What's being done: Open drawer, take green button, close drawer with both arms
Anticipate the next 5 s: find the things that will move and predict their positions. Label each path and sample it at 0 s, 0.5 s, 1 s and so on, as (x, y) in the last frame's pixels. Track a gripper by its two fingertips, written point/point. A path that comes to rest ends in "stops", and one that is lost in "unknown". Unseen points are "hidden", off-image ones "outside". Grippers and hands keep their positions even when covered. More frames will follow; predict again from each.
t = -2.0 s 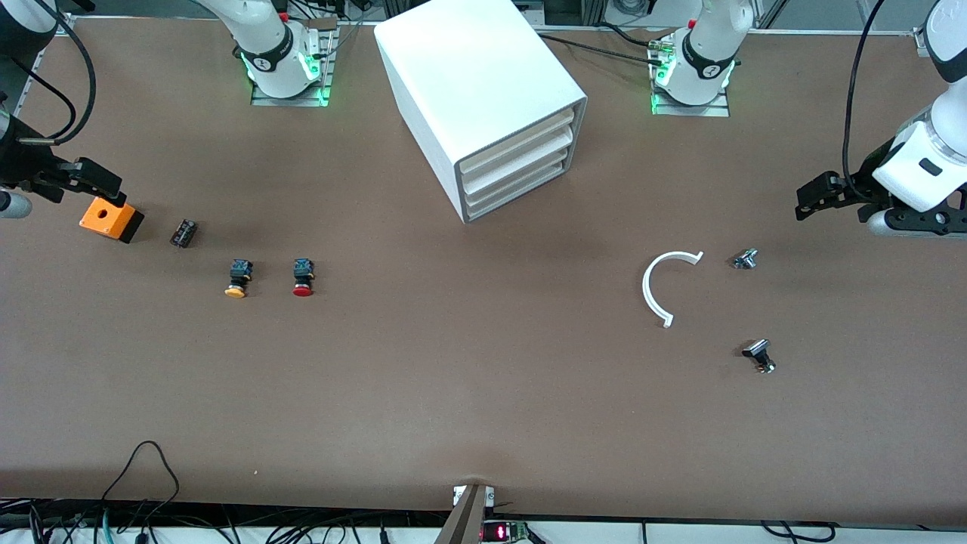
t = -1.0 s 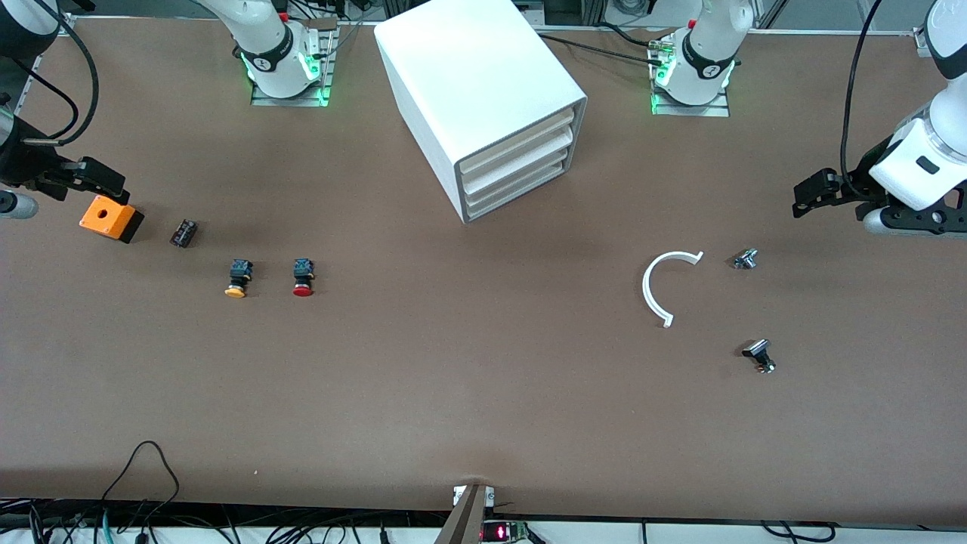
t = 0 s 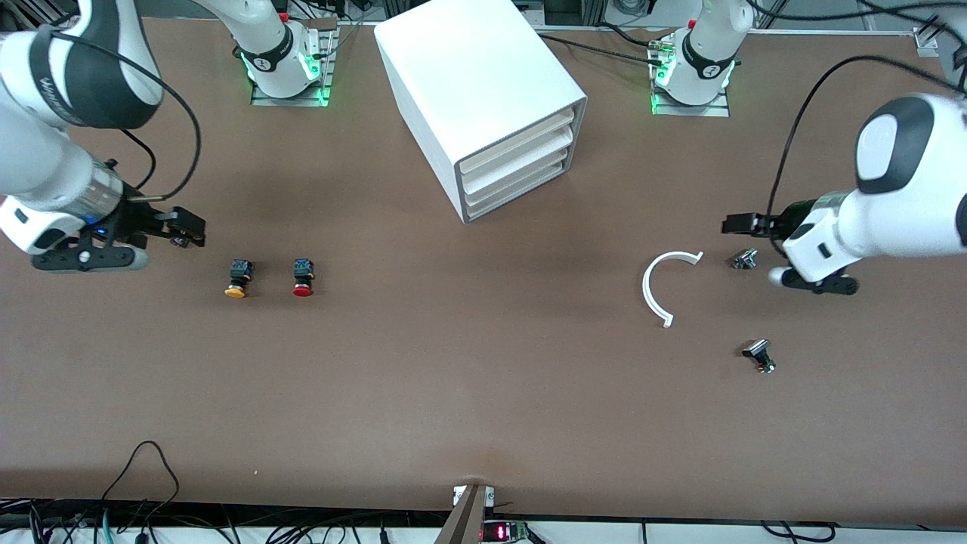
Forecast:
white drawer: (494, 154) (494, 154) (494, 154) (494, 154) (494, 154) (501, 162) (534, 203) (542, 215) stops
robot's left gripper: (724, 227)/(769, 233) (638, 225)/(665, 227) (567, 193)/(587, 195) (541, 180)/(557, 187) (519, 169)/(535, 176) (528, 188)/(537, 192) (567, 240)/(569, 242) (571, 257)/(584, 262) (663, 281)/(687, 297) (750, 235)/(792, 264) (810, 214)/(869, 231)
robot's right gripper: (145, 243)/(199, 242) (176, 255)/(228, 251) (238, 277)/(289, 267) (280, 281)/(329, 266) (302, 275)/(351, 257) (314, 272)/(361, 252) (343, 261)/(390, 237) (424, 243)/(465, 209) (494, 240)/(518, 201) (522, 226)/(528, 186) (520, 237)/(517, 197)

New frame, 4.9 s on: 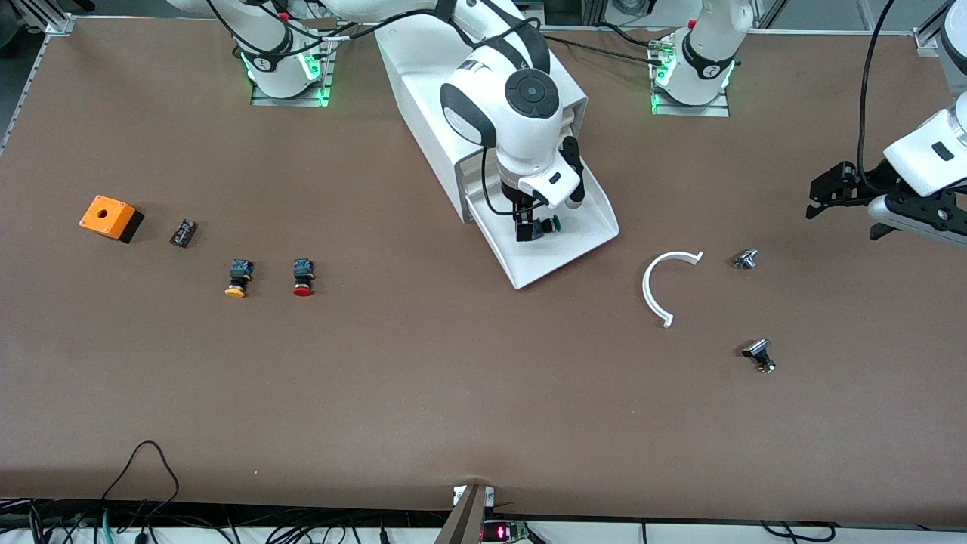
green push button: (541, 228) (541, 228) (541, 228) (541, 228) (541, 228) (541, 228) (541, 228) (541, 238) (437, 291) (335, 314) hidden
robot's left gripper: (809, 215)/(867, 234) (795, 204)/(856, 213) (799, 206)/(860, 212) (799, 207)/(859, 211) (800, 207)/(861, 211) (800, 208)/(861, 211) (801, 209)/(862, 213) (802, 211)/(863, 215) (791, 221)/(850, 226) (743, 252)/(794, 255) (638, 288)/(680, 280)
robot's right gripper: (520, 236)/(517, 196) (529, 246)/(525, 208) (533, 241)/(528, 203) (532, 244)/(527, 207) (530, 246)/(527, 211) (530, 242)/(528, 218) (531, 238)/(531, 222) (533, 246)/(537, 230) (423, 296)/(439, 282) (305, 301)/(326, 296) (321, 298)/(341, 298)

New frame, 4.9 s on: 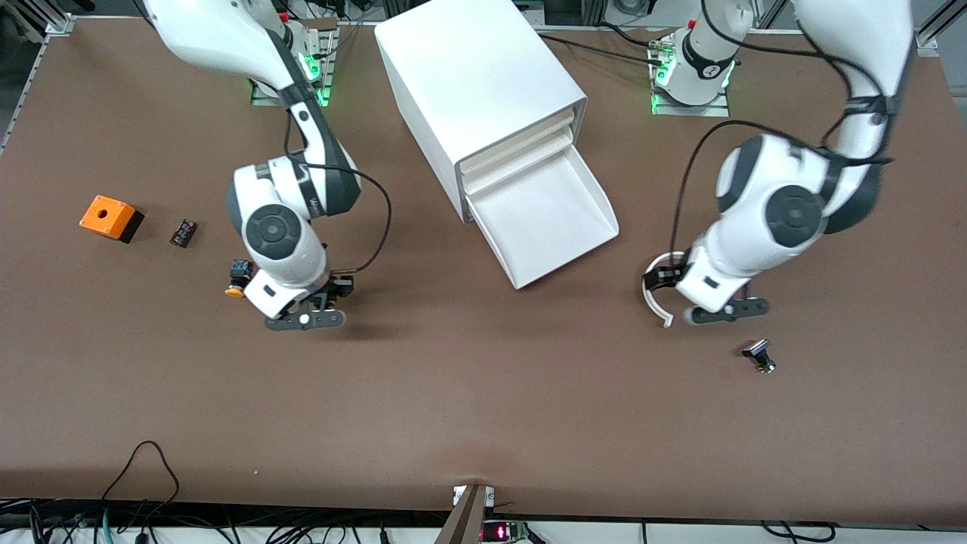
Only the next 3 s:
white drawer: (542, 216) (542, 216) (534, 206) (500, 158) stops
robot's left gripper: (649, 286)/(693, 279) (595, 288)/(632, 277) (559, 256)/(594, 246) (520, 206)/(557, 203) (521, 194)/(558, 192) (619, 282)/(656, 269) (721, 242)/(775, 236)
robot's right gripper: (313, 298)/(332, 297) (352, 300)/(371, 301) (348, 301)/(389, 305) (314, 294)/(358, 301) (243, 290)/(289, 303) (157, 263)/(204, 280) (126, 229)/(180, 246)

